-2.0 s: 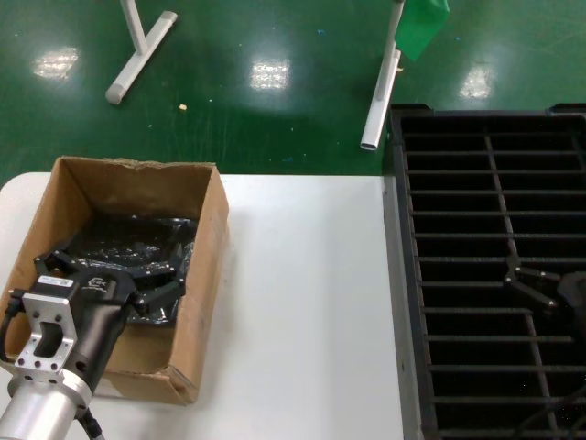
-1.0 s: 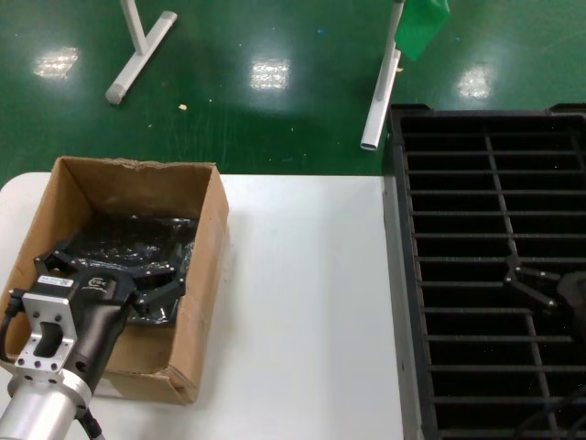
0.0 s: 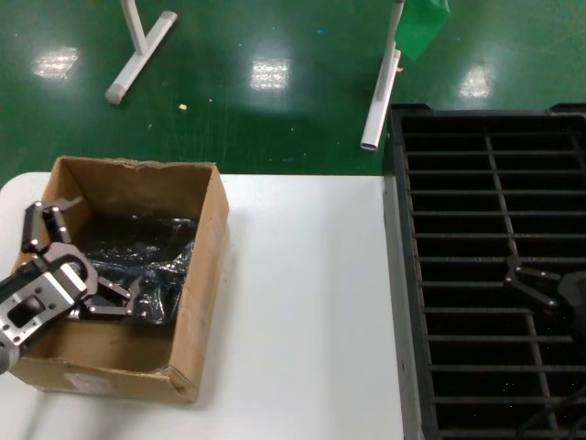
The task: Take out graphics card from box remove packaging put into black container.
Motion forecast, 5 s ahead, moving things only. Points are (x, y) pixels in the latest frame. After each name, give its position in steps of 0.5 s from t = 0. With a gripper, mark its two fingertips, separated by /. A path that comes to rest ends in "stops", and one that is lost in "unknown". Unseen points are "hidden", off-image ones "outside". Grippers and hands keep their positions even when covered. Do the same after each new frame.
graphics card: (128, 268) (128, 268) (128, 268) (128, 268) (128, 268) (128, 268) (128, 268) (128, 267) (128, 266) (129, 259) (130, 252)
translucent antistatic bag: (134, 267) (134, 267) (134, 267) (134, 267) (134, 267) (134, 267) (134, 267) (134, 267) (135, 265) (136, 259) (139, 252)
left gripper: (81, 199)/(142, 277) (113, 207)/(139, 288) (131, 211)/(136, 294) (133, 201)/(130, 285) (128, 202)/(125, 283) (125, 212)/(122, 285) (127, 229)/(124, 276) (128, 249)/(126, 265) (127, 253)/(127, 258) (135, 241)/(135, 246) (140, 227)/(140, 233)

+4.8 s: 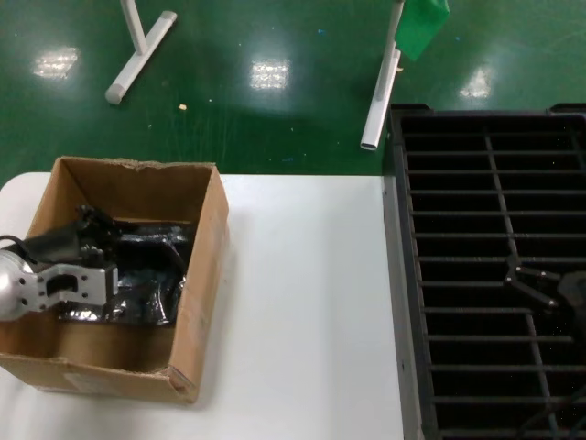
graphics card: (130, 256) (131, 247) (137, 228) (186, 250) (242, 274) (267, 259) (277, 257) (277, 266) (273, 285) (279, 310) (292, 317)
translucent antistatic bag: (137, 256) (140, 246) (151, 222) (203, 243) (262, 269) (290, 258) (299, 258) (301, 266) (297, 286) (298, 310) (308, 317)
left gripper: (139, 234)/(139, 239) (141, 218)/(142, 223) (139, 197)/(141, 203) (189, 217)/(190, 224) (245, 248)/(247, 254) (271, 242)/(272, 248) (282, 236)/(283, 241) (277, 247)/(277, 253) (270, 265)/(270, 271) (277, 287)/(277, 293) (290, 293)/(290, 299)
right gripper: (510, 244)/(584, 235) (510, 244)/(584, 235) (510, 244)/(584, 235) (510, 244)/(584, 235) (510, 244)/(584, 235) (511, 244)/(584, 235) (507, 250)/(583, 239) (468, 272)/(542, 253) (461, 270)/(500, 258) (442, 280)/(451, 275) (414, 306)/(420, 301)

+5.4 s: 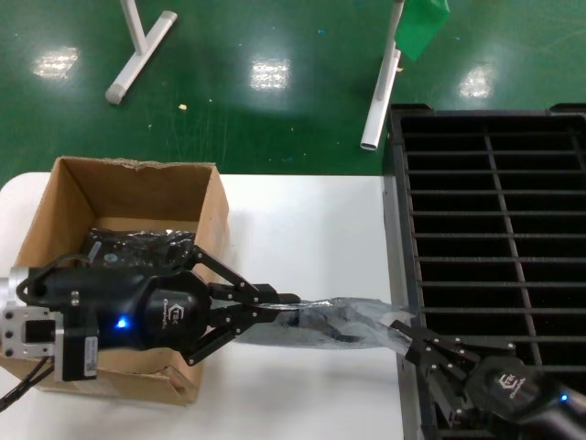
graphics card: (302, 324) (312, 316) (314, 326) (315, 329) (317, 328) (317, 328) (317, 331) (316, 336) (316, 339) stops
translucent antistatic bag: (317, 324) (328, 320) (333, 331) (334, 333) (335, 333) (336, 333) (339, 338) (344, 345) (348, 350) stops
left gripper: (300, 297)/(300, 303) (310, 290)/(310, 297) (313, 300)/(313, 307) (314, 302)/(314, 308) (316, 300)/(316, 307) (317, 300)/(317, 306) (317, 305)/(316, 312) (318, 311)/(317, 317) stops
right gripper: (391, 327)/(396, 322) (382, 343)/(387, 336) (368, 336)/(374, 330) (366, 335)/(371, 329) (367, 336)/(372, 330) (368, 336)/(373, 330) (365, 342)/(379, 327) (358, 360)/(387, 323) (353, 369)/(387, 324) (351, 362)/(374, 332) (349, 355)/(360, 340)

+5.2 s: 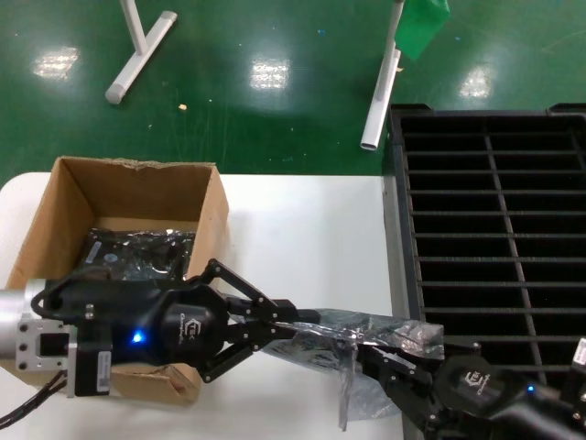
graphics card: (313, 343) (310, 344) (307, 345) (303, 348) (298, 352) (298, 352) (299, 353) (302, 354) (307, 357) (310, 359) (321, 348)
translucent antistatic bag: (346, 352) (342, 353) (339, 355) (335, 357) (331, 359) (332, 359) (328, 359) (325, 360) (321, 361) (313, 360) (311, 349)
left gripper: (320, 313)/(320, 321) (317, 316)/(316, 324) (313, 319)/(312, 327) (308, 322)/(307, 329) (302, 326)/(301, 333) (301, 327)/(300, 334) (302, 325)/(302, 331) (301, 319)/(301, 326) (293, 322)/(293, 328) (281, 320)/(281, 326) (264, 311)/(264, 318)
right gripper: (348, 352)/(354, 343) (347, 356)/(352, 348) (345, 359)/(349, 353) (341, 362)/(344, 356) (338, 363)/(341, 358) (336, 364)/(338, 358) (339, 359)/(342, 353) (337, 352)/(340, 345) (340, 355)/(344, 348) (343, 360)/(347, 353) (353, 346)/(357, 340)

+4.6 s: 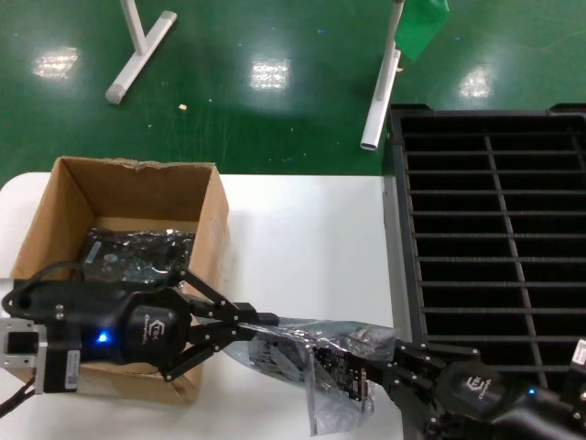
graphics card: (310, 359) (324, 345) (346, 333) (397, 307) (426, 293) (441, 288) (456, 283) (490, 270) (529, 260) (542, 258) (560, 275)
translucent antistatic bag: (310, 359) (311, 346) (315, 335) (348, 309) (350, 314) (331, 340) (312, 366) (304, 377) stops
left gripper: (278, 317)/(278, 324) (260, 310)/(260, 316) (266, 303)/(266, 309) (264, 294)/(264, 299) (271, 286)/(271, 291) (282, 280)/(283, 285) (294, 274)/(295, 279) (299, 286)/(300, 291) (299, 290)/(303, 304) (292, 271)/(304, 324) (276, 255)/(297, 347)
right gripper: (343, 360)/(347, 354) (355, 343)/(359, 336) (377, 327)/(381, 321) (423, 296)/(426, 290) (448, 282)/(451, 275) (460, 277)/(462, 271) (471, 273)/(473, 267) (496, 267)/(497, 261) (526, 261)/(526, 255) (535, 259)/(535, 253) (558, 274)/(558, 268)

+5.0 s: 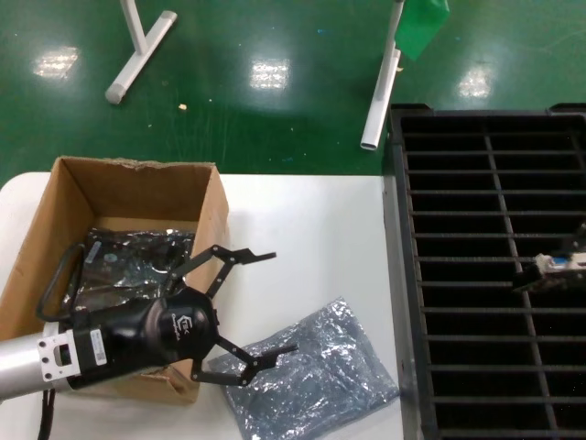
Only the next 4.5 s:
graphics card: (560, 275) (574, 293) (577, 293) (583, 291) (583, 290) (582, 292) (581, 292) (577, 289) (562, 296) (562, 296)
left gripper: (276, 255)/(297, 347) (264, 249)/(289, 357) stops
right gripper: (558, 274)/(558, 268) (577, 293)/(577, 287) (582, 293)/(582, 286) outside outside outside outside outside (582, 299)/(574, 257) (580, 303)/(568, 246)

